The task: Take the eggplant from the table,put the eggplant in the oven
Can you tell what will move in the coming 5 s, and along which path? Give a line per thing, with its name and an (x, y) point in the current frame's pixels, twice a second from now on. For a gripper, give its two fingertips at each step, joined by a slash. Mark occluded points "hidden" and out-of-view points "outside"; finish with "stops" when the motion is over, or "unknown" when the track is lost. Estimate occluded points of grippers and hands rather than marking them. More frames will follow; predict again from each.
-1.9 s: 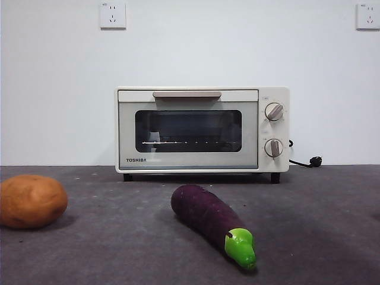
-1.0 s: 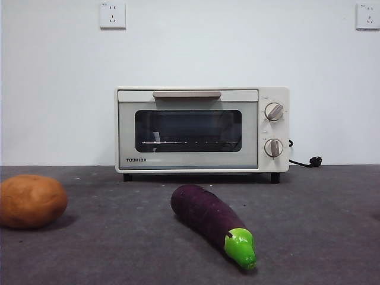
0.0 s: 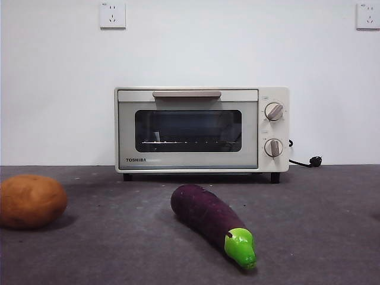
left gripper: outside outside outside outside (132, 7)/(134, 5) (149, 49)/(151, 46) (165, 75)/(168, 73) (170, 90)/(172, 88) (180, 92)/(182, 90) (199, 95)/(201, 92) (217, 100)/(219, 98)

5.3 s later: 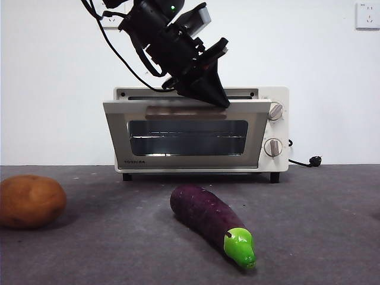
toaster oven door: (187, 134) (187, 166) (187, 175) stops
left gripper: (227, 107)/(229, 105) (237, 107)/(239, 106) (212, 65)/(214, 63) (182, 18)/(185, 16) outside outside outside outside outside outside outside
right gripper: outside outside outside outside outside outside outside (207, 26)/(267, 51) (188, 119)/(257, 136) (177, 215)/(260, 220) (208, 250)/(250, 242)

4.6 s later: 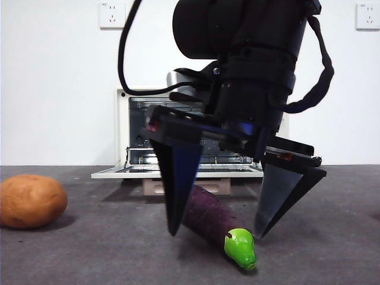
purple eggplant: (213, 222) (209, 222) (164, 119) (199, 112) (193, 113) (199, 122) (214, 129) (217, 133) (219, 136) stops
right gripper: (173, 235)/(259, 237) (216, 252)/(247, 241) (170, 139)/(204, 137) (202, 128)/(227, 130) (191, 123)/(208, 130) (191, 129)/(205, 136) (205, 136)/(217, 143) (206, 129)/(229, 139) (204, 108)/(236, 118) (201, 76)/(235, 84) outside

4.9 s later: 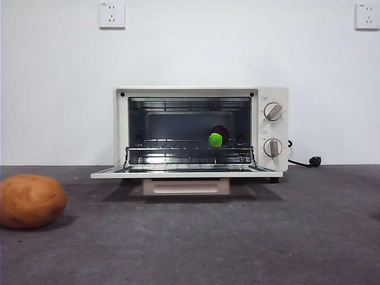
toaster oven door: (187, 176) (187, 176) (187, 176) (187, 176) (187, 176) (187, 176) (187, 176) (187, 176) (187, 176) (187, 175) (188, 166)
left gripper: outside outside outside outside outside (64, 75)/(66, 72) (72, 128)/(74, 125) (79, 157)/(82, 153) (88, 183)/(91, 179) (102, 186)/(105, 182) (110, 181)/(112, 177)

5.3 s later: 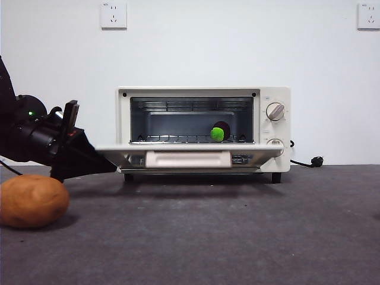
toaster oven door: (189, 157) (188, 133) (188, 130) stops
left gripper: (115, 171)/(117, 167) (128, 122)/(129, 119) (129, 116)/(130, 113) (124, 94)/(125, 91) (104, 20)/(105, 17) outside outside outside outside outside outside

